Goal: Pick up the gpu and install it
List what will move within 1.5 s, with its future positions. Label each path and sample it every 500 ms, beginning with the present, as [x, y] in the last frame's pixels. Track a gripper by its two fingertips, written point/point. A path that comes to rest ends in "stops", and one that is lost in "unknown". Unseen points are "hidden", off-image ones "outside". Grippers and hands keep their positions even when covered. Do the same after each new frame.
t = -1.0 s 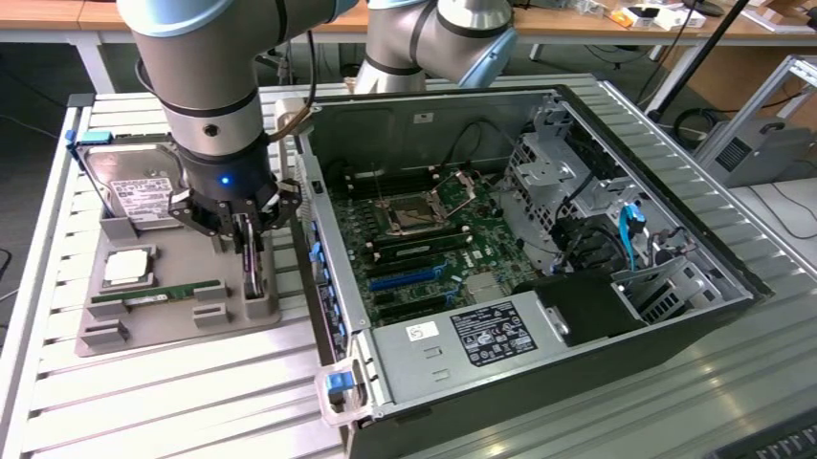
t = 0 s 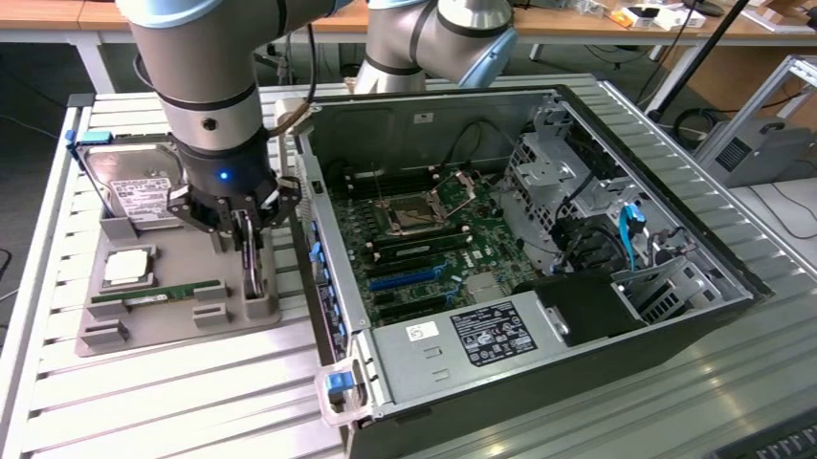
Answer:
graphics card: [250, 249] [249, 244] [247, 235] [244, 223]
gripper: [258, 241]/[243, 242] [257, 236]/[242, 238] [255, 227]/[239, 229] [252, 214]/[236, 216]

